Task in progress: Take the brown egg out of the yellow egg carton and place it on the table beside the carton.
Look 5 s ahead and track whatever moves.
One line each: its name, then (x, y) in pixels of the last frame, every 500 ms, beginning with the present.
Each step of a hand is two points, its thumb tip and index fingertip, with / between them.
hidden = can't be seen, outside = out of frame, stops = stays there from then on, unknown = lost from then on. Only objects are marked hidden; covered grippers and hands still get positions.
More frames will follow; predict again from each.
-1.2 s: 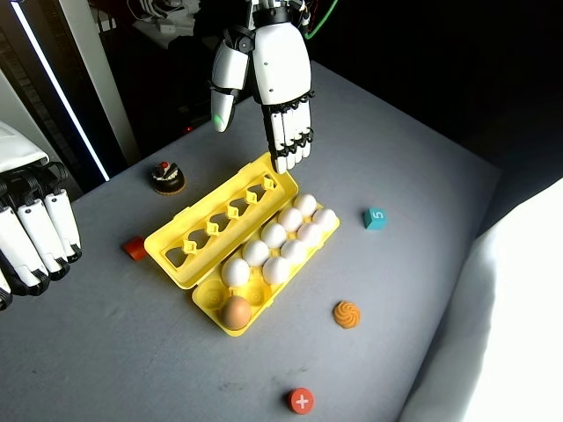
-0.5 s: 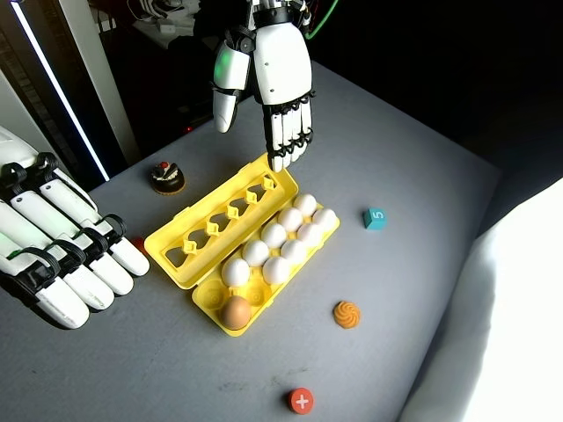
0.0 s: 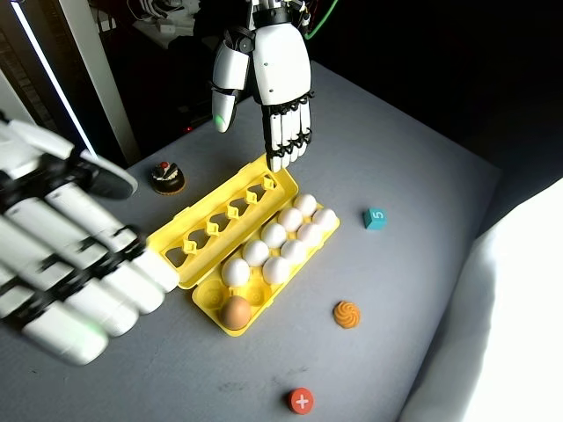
left robot hand: (132, 186)/(173, 281) (122, 206)/(184, 268) (134, 249)/(197, 307) (192, 293)/(258, 343) (227, 307)/(306, 349) (229, 311)/(314, 351) (230, 311)/(315, 348) (233, 309)/(317, 341) (243, 322)/(329, 356) (228, 343)/(312, 380) (208, 366)/(291, 401)

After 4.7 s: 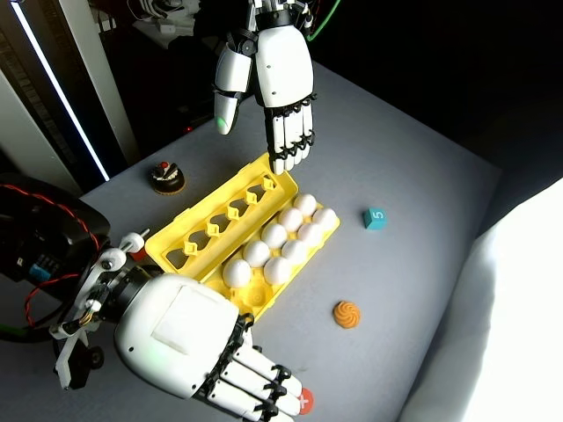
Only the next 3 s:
left robot hand: (216, 353)/(298, 391) (202, 374)/(287, 407) (180, 391)/(264, 420) (179, 390)/(265, 420) (156, 364)/(225, 397) (119, 321)/(159, 356) (82, 279)/(93, 315)

